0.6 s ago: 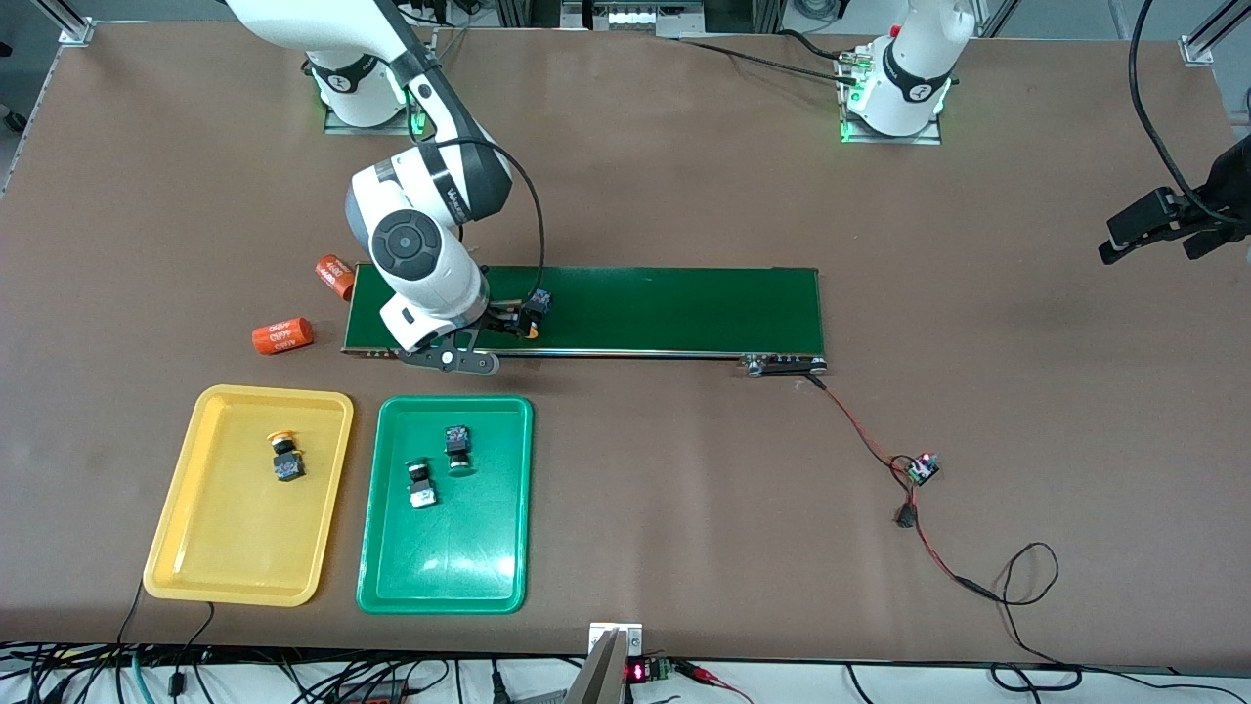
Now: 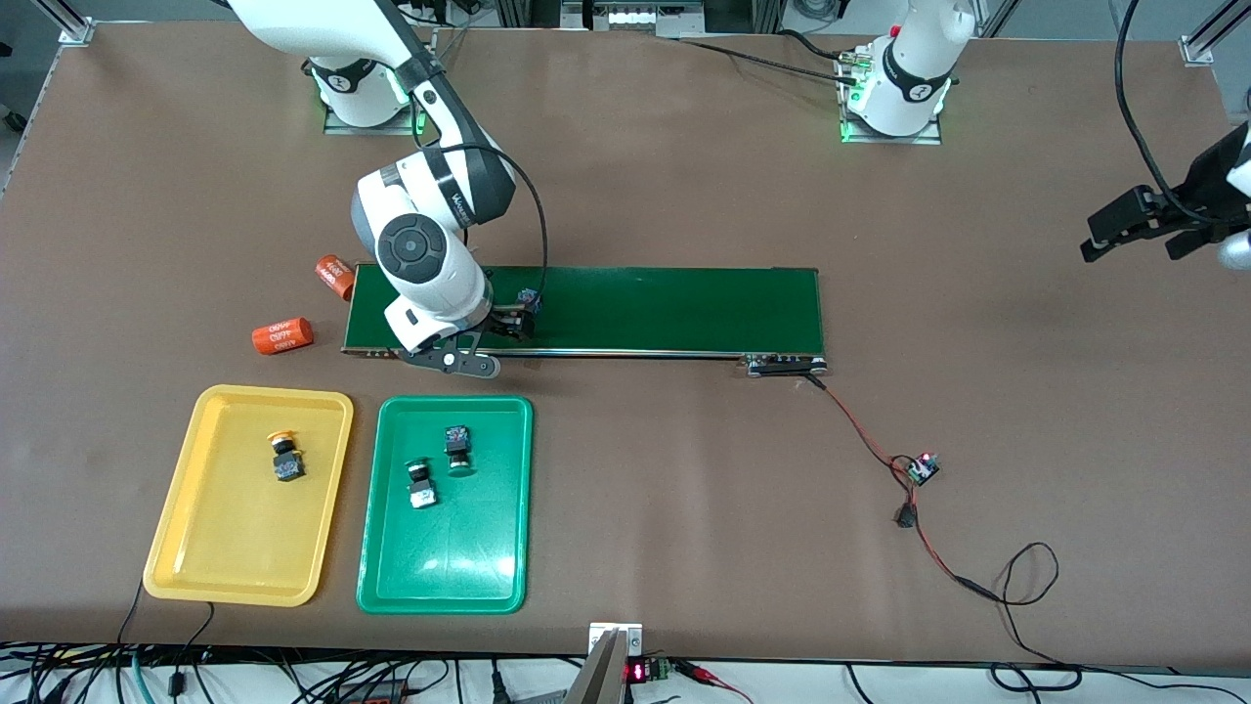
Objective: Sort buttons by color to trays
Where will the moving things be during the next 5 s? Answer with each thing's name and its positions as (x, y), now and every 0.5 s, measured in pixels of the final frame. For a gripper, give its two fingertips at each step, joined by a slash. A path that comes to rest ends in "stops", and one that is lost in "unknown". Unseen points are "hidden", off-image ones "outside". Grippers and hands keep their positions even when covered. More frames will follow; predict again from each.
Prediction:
yellow-capped push button: (524, 313) (514, 313) (503, 313) (493, 313) (486, 313) (479, 313) (470, 313) (463, 314) (458, 315) (401, 315) (331, 332)
robot's left gripper: (1086, 255)/(1164, 253) (1076, 243)/(1155, 243) (1107, 243)/(1186, 240) (1099, 242)/(1177, 240) (1075, 241)/(1152, 242) (1071, 250)/(1148, 251) (1063, 237)/(1138, 239) (1058, 235)/(1132, 236) (1063, 197)/(1139, 199) (1068, 196)/(1145, 198) (1078, 209)/(1158, 208)
robot's right gripper: (462, 328)/(515, 337) (475, 324)/(528, 333) (474, 319)/(527, 327) (442, 303)/(495, 309) (437, 299)/(489, 305) (439, 305)/(490, 311) (437, 309)/(488, 315) (439, 313)/(481, 319) (447, 318)/(469, 321) (415, 312)/(438, 313) (313, 335)/(338, 332)

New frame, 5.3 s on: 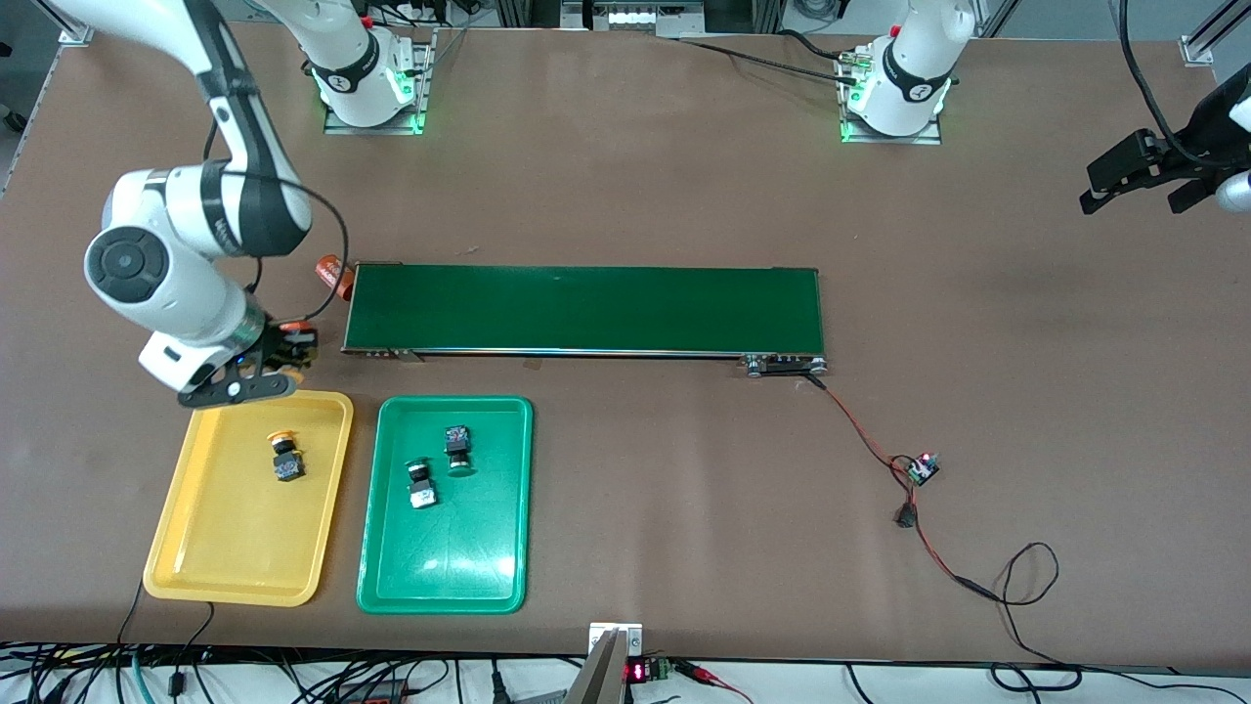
yellow-capped push button: (289, 360) (237, 407) (235, 424) (219, 437) (231, 449) stops
robot's right gripper: (274, 368)/(301, 364) (225, 418)/(252, 412) (227, 438)/(253, 430) (191, 453)/(217, 444) (205, 457)/(231, 447) (185, 463)/(241, 442) (190, 424)/(252, 415) (182, 341)/(252, 342) (109, 257)/(190, 263) (85, 218)/(171, 225) (83, 220)/(168, 225)

